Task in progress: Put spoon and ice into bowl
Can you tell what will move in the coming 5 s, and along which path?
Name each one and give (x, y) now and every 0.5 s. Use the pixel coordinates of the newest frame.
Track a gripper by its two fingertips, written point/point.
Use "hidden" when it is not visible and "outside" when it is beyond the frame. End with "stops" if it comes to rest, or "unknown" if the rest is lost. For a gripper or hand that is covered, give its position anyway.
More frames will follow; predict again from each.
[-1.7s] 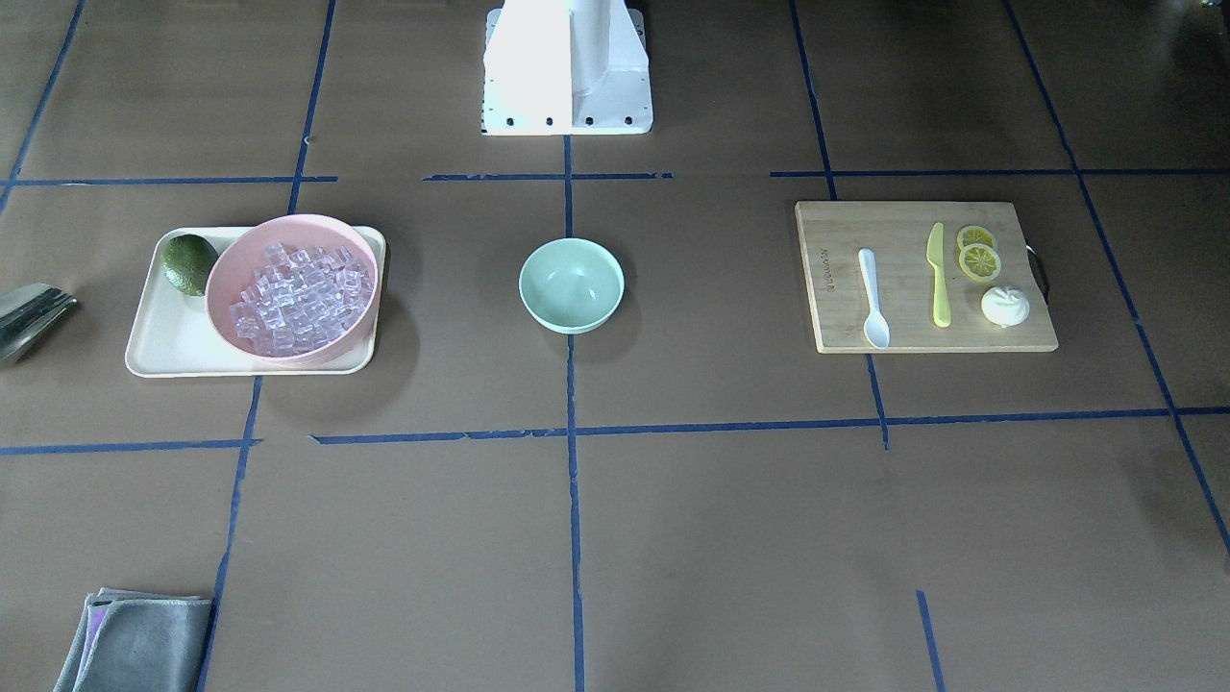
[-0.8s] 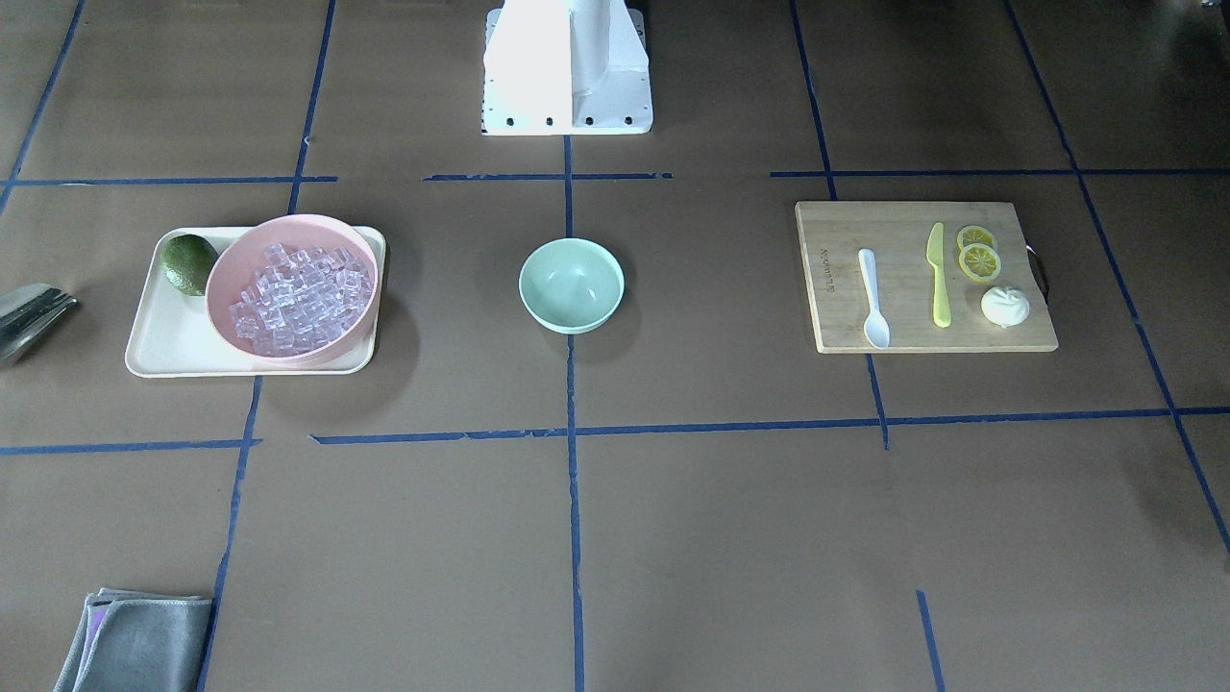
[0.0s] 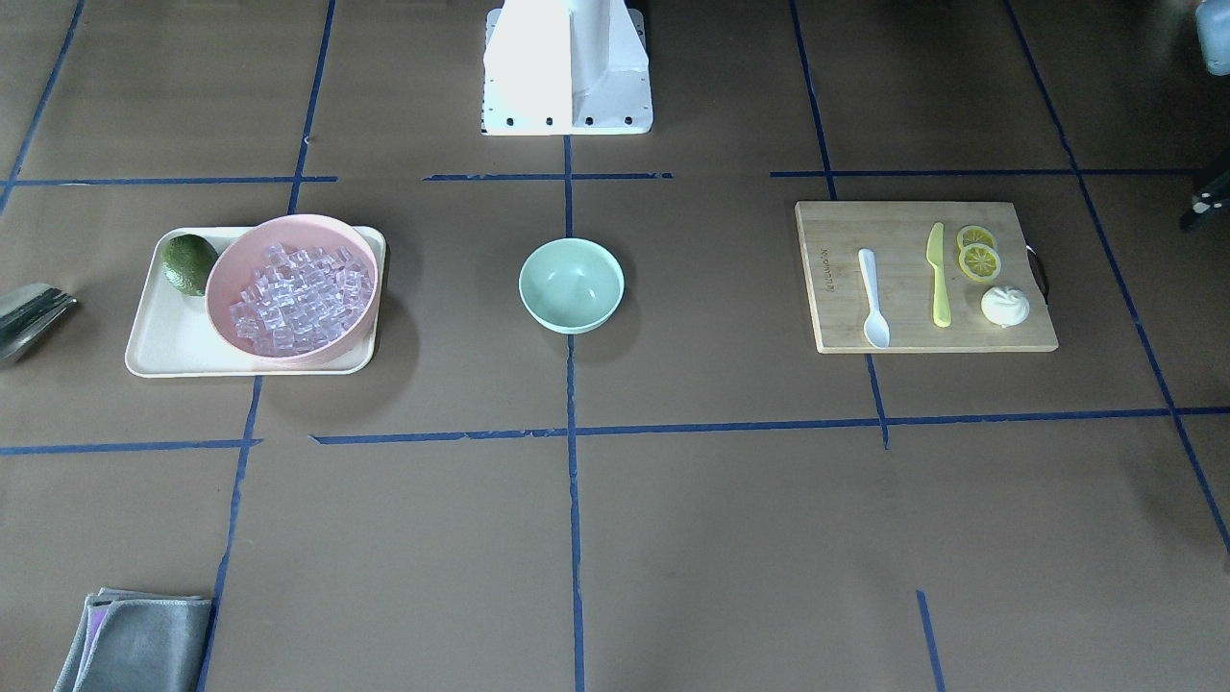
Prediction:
white plastic spoon: (873, 302) (873, 302) (873, 302) (873, 302) (873, 302) (873, 302) (873, 302) (869, 300) (863, 297) (824, 290) (753, 279)
robot's left gripper: outside/(1184, 227) (1096, 261)/(1025, 243) (977, 270)/(908, 263) (928, 290)/(862, 284) (912, 310)/(855, 304) (906, 316)/(859, 311) (893, 314)/(854, 309) (882, 312)/(861, 310) (873, 308)/(863, 307) (835, 303)/(824, 300) (721, 277)/(711, 272)

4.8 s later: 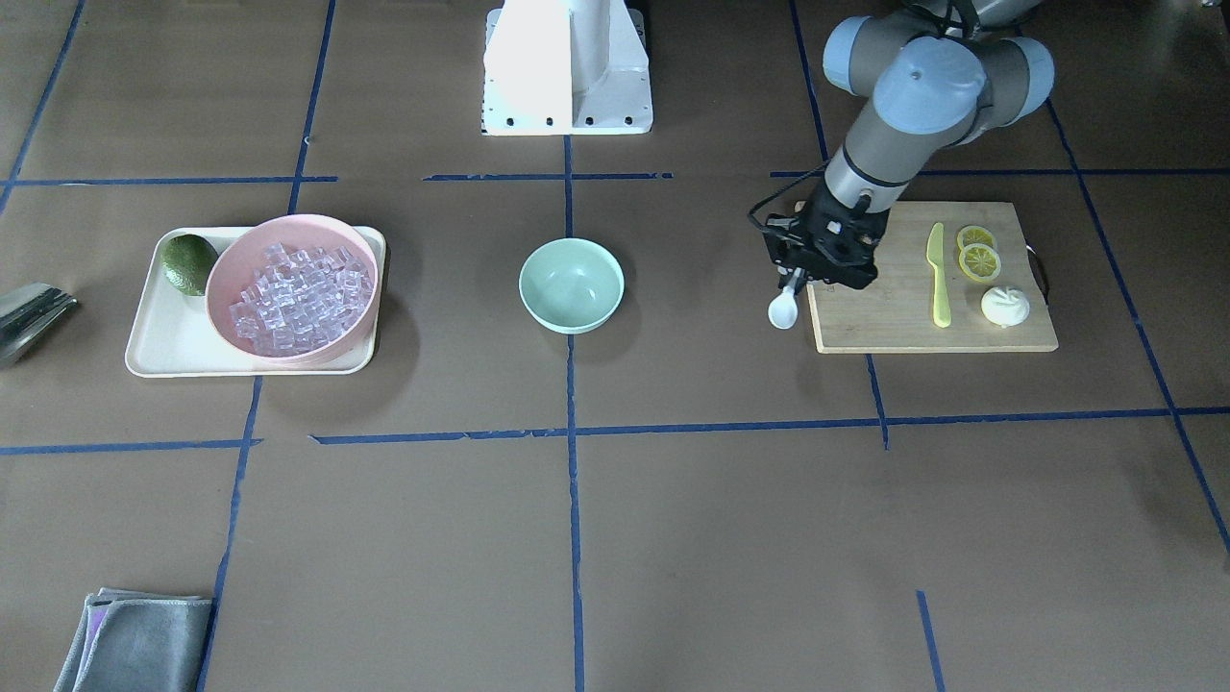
white plastic spoon: (792, 284) (710, 274) (629, 263) (585, 263) (581, 275) stops
robot's left gripper: (779, 295)/(768, 291) (675, 260)/(665, 255) (611, 266)/(601, 261) (584, 280)/(571, 272) (611, 292)/(556, 261) (723, 299)/(660, 264) (961, 320)/(886, 286) (1226, 263)/(1141, 254) outside outside outside
robot's right gripper: outside outside outside outside outside outside outside outside outside (48, 268)/outside (235, 285)/(154, 298)

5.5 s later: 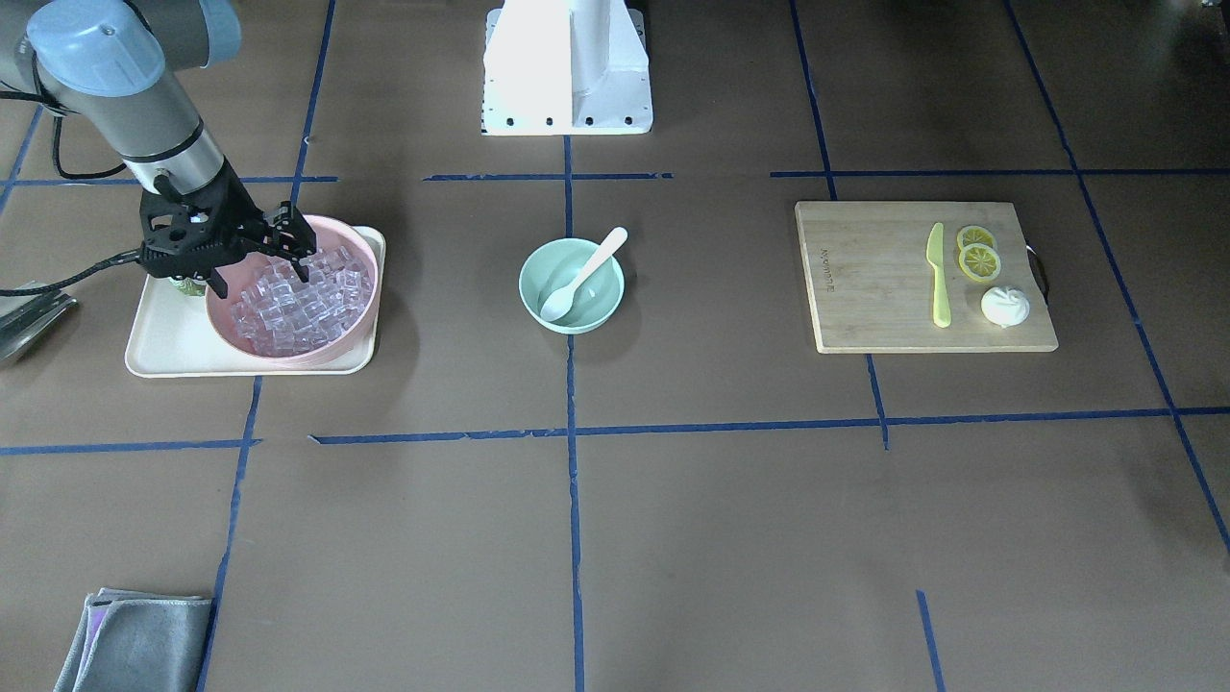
clear ice cube: (281, 298) (281, 298) (281, 298) (289, 297) (305, 293) (322, 290) (444, 286) (571, 283) (575, 292) (579, 301) (580, 304)
robot's right gripper: (302, 280)/(227, 295) (316, 278)/(262, 292) (302, 286)/(257, 300) (293, 295)/(258, 305) (288, 297)/(271, 302) (331, 292)/(314, 296) (475, 289)/(457, 290) (579, 289)/(563, 286) (581, 289)/(564, 284) (602, 286)/(544, 271) (602, 291)/(536, 276)

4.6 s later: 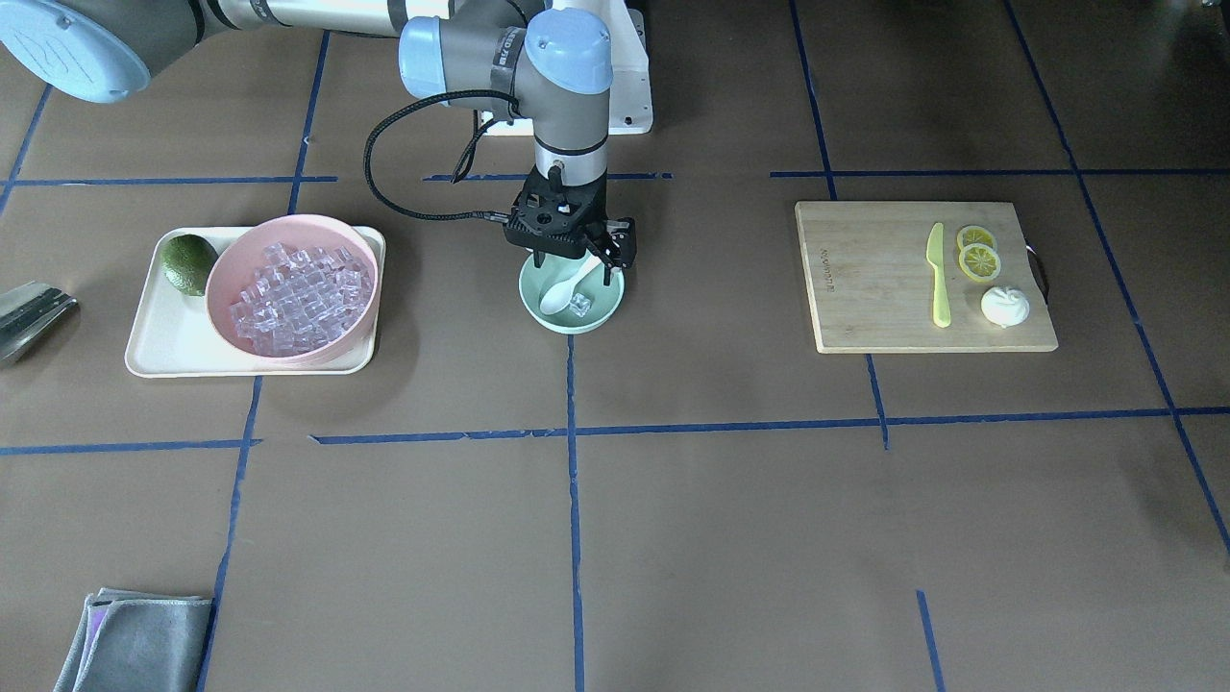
robot's right gripper: (606, 285)/(543, 268) (592, 300)/(524, 285) (459, 374)/(379, 365) (167, 431)/(63, 441) outside outside outside outside outside stops

